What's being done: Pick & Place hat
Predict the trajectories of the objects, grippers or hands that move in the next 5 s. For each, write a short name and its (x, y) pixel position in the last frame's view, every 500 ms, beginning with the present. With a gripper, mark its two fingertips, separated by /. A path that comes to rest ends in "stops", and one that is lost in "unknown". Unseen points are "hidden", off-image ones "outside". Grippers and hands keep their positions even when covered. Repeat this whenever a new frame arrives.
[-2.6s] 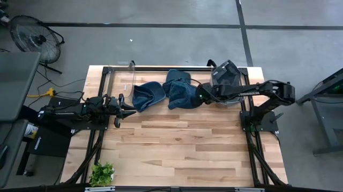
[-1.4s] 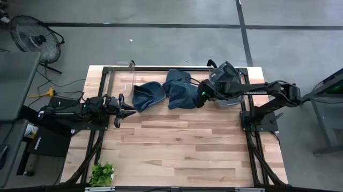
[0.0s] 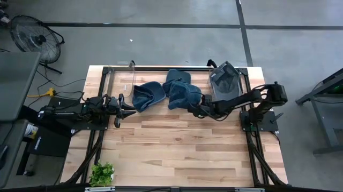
blue denim cap: (184, 95) (184, 95) (181, 93) (178, 93) (177, 93) (177, 94) (178, 92) (184, 78) (187, 66) (178, 79) (181, 78)
robot's right gripper: (192, 106)/(198, 106) (194, 102)/(200, 103) (189, 100)/(195, 100) (182, 99)/(188, 99) (180, 98)/(183, 98) (180, 101)/(180, 101) (184, 102)/(184, 102) (196, 89)/(196, 89) (200, 77)/(200, 77) (191, 86)/(191, 86) (195, 84)/(195, 84)

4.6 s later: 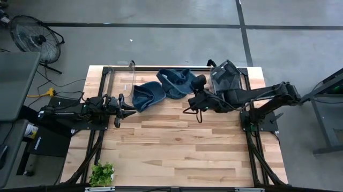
blue denim cap: (176, 81) (182, 77) (182, 78) (181, 78) (181, 78) (180, 76) (176, 81) stops
robot's left gripper: (136, 109)/(136, 112) (136, 103)/(136, 106) (136, 102)/(136, 105) (136, 103)/(136, 106) (132, 92)/(133, 99) (145, 86)/(148, 96) (163, 80)/(163, 93) (173, 78)/(172, 89) (172, 79)/(171, 90) (173, 78)/(172, 90) (174, 82)/(174, 91)

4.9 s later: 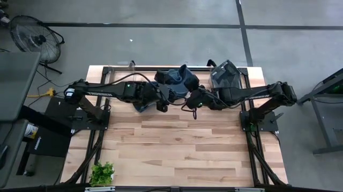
blue denim cap: (178, 80) (179, 81) (178, 82) (167, 78) (147, 78) (136, 80) (131, 79) (126, 79) (120, 82) stops
robot's left gripper: (174, 81)/(174, 92) (175, 91)/(175, 92) (175, 92)/(175, 93) (163, 89)/(163, 89) (148, 90)/(148, 90) (136, 89)/(136, 89) (132, 91)/(132, 92) (130, 85)/(130, 85) (127, 78)/(128, 78) (126, 72)/(126, 72) (123, 71)/(123, 71)
robot's right gripper: (188, 84)/(188, 84) (187, 85)/(187, 85) (187, 85)/(187, 84) (193, 81)/(192, 76) (199, 82)/(199, 77) (195, 86)/(195, 81) (185, 92)/(186, 86) (179, 95)/(180, 90) (179, 95)/(181, 90) (180, 95)/(181, 90) (188, 95)/(189, 90)

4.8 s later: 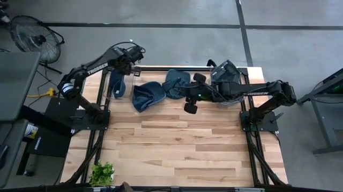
robot's left gripper: (123, 71)/(124, 71) (125, 73)/(125, 73) (123, 69)/(127, 69) (121, 67)/(127, 67) (123, 63)/(132, 66) (126, 56)/(135, 61) (138, 60)/(146, 67) (144, 62)/(151, 69) stops
robot's right gripper: (182, 95)/(184, 89) (193, 96)/(194, 91) (197, 98)/(199, 93) (197, 101)/(198, 96) (189, 102)/(190, 97) (187, 108)/(187, 103) (186, 97)/(188, 93) (188, 89)/(192, 88) (186, 91)/(192, 92) (183, 89)/(189, 91) (182, 87)/(187, 89)

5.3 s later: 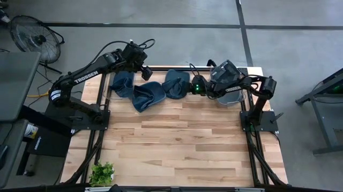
dark teal cap: (176, 84) (176, 85) (180, 80) (183, 75) (185, 74) (185, 74) (184, 73) (183, 72) (182, 71) (182, 70) (177, 69)
robot's left gripper: (144, 62)/(151, 69) (145, 64)/(152, 71) (145, 65)/(153, 70) (154, 65)/(161, 69) (163, 66)/(170, 68) (170, 72)/(176, 73) (171, 73)/(176, 74) (173, 70)/(179, 71) (174, 70)/(179, 71) (175, 69)/(176, 69) (176, 68)/(176, 68)
robot's right gripper: (184, 88)/(186, 88) (185, 89)/(185, 89) (188, 82)/(188, 82) (194, 75)/(194, 75) (197, 74)/(197, 74) (197, 75)/(197, 75) (196, 74)/(196, 74) stops

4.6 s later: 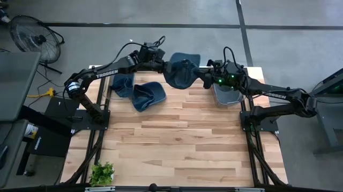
dark teal cap: (182, 70) (176, 68) (169, 66) (163, 65) (152, 65) (140, 65) (129, 66) (122, 72) (122, 75) (123, 77) (123, 79)
robot's left gripper: (176, 68)/(176, 69) (176, 68)/(176, 68) (174, 68)/(174, 68) (156, 62)/(156, 62) (131, 59)/(132, 59) (124, 69)/(124, 69) (121, 65)/(121, 65) (113, 72)/(113, 72) (111, 73)/(111, 73) (114, 77)/(114, 77) (114, 78)/(115, 78)
robot's right gripper: (194, 72)/(194, 72) (194, 73)/(195, 72) (200, 75)/(203, 72) (210, 80)/(213, 76) (209, 82)/(213, 79) (209, 81)/(214, 78) (210, 82)/(214, 79) (210, 83)/(214, 79) (209, 83)/(214, 80) (208, 86)/(212, 82) (207, 89)/(211, 84)

